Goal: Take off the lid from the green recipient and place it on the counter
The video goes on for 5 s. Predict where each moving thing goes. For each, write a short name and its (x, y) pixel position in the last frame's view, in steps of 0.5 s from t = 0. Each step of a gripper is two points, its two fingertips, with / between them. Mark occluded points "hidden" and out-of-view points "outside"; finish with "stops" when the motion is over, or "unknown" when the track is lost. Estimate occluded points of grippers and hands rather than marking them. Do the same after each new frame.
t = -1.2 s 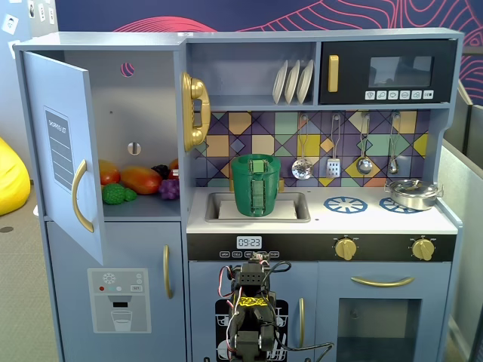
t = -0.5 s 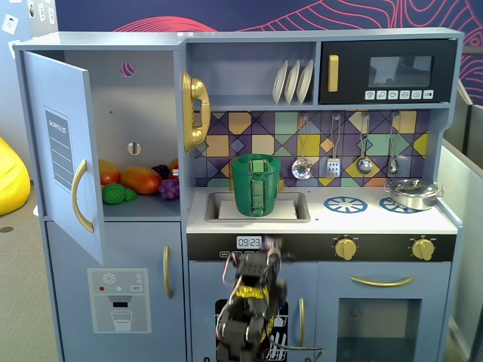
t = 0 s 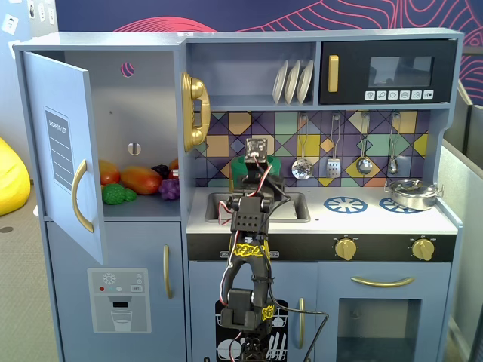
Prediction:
green lid: (256, 164) (256, 164) (256, 164) (256, 164) (256, 164) (266, 144) (297, 169) (327, 194) (344, 209) stops
black robot gripper: (254, 174)/(270, 175) (254, 169)/(270, 170) (254, 164)/(271, 165) (253, 163)/(268, 163) (251, 164)/(264, 164) (259, 149)/(272, 150) (288, 171)/(301, 173) (317, 193)/(330, 197) (331, 201)/(345, 205) (316, 190)/(332, 195) (271, 223)/(285, 225)

